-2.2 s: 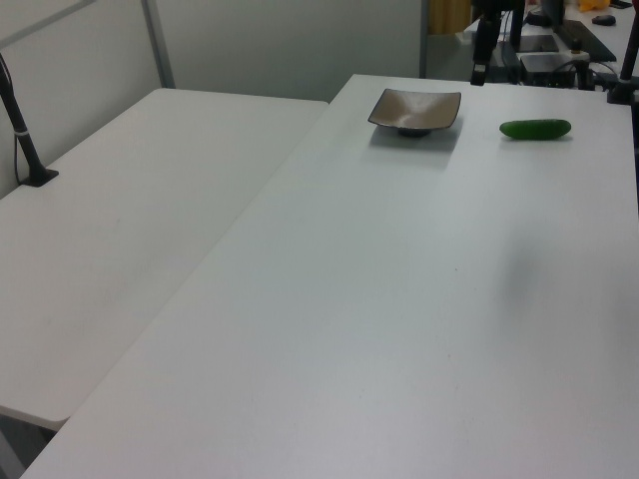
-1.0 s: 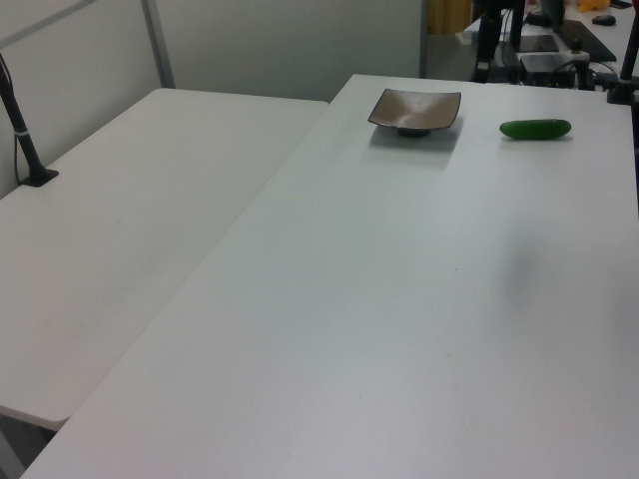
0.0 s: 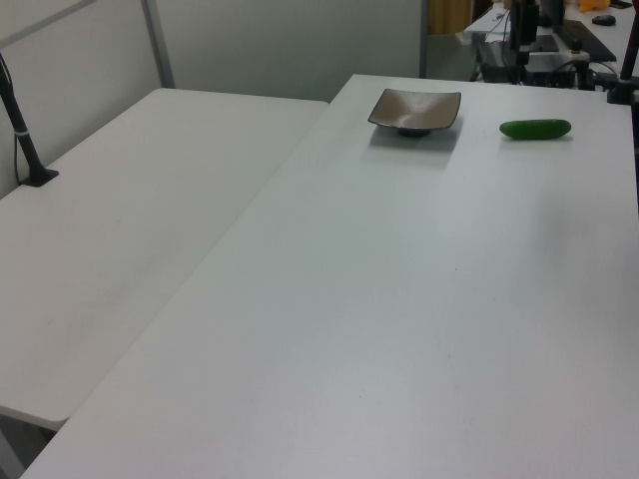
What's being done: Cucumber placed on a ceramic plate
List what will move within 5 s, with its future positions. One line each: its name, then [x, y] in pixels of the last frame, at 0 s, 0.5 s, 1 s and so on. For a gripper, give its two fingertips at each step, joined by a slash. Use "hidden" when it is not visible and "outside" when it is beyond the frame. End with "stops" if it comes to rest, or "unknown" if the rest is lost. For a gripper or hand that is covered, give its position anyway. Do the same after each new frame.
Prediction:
green cucumber: [535, 130] [535, 130] [535, 130] [535, 130] [535, 130] [535, 130] [535, 130] [535, 129] [531, 111] [513, 88] [486, 74]
gripper: [517, 50]/[522, 65] [526, 34]/[528, 51] [527, 55]/[527, 73] [527, 85]/[528, 106] [530, 104]/[530, 126] [531, 117]/[532, 140] [538, 123]/[541, 143] [538, 129]/[540, 140] [540, 113]/[542, 123] [512, 87]/[512, 96] [493, 82]/[491, 90]

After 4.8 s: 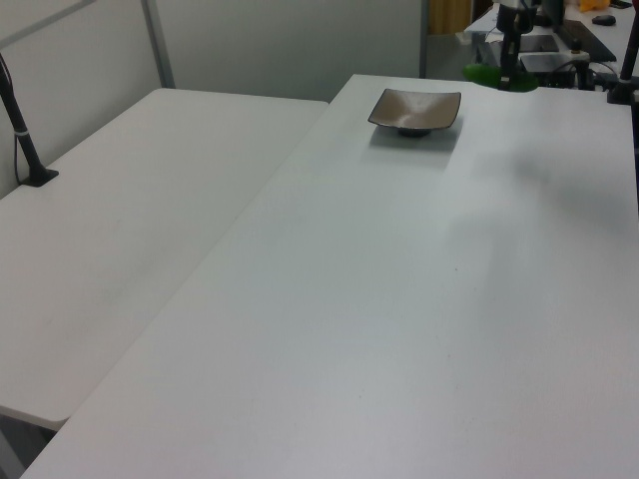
green cucumber: [500, 78] [470, 71] [438, 81] [419, 94] [411, 108] stops
gripper: [504, 84]/[503, 91] [472, 77]/[469, 85] [438, 79]/[433, 88] [422, 98]/[417, 108] [421, 98]/[415, 111] [424, 92]/[414, 114] [433, 67]/[421, 90] [475, 48]/[466, 62] [536, 15]/[528, 20] [524, 21]/[510, 28] [509, 52]/[496, 65]

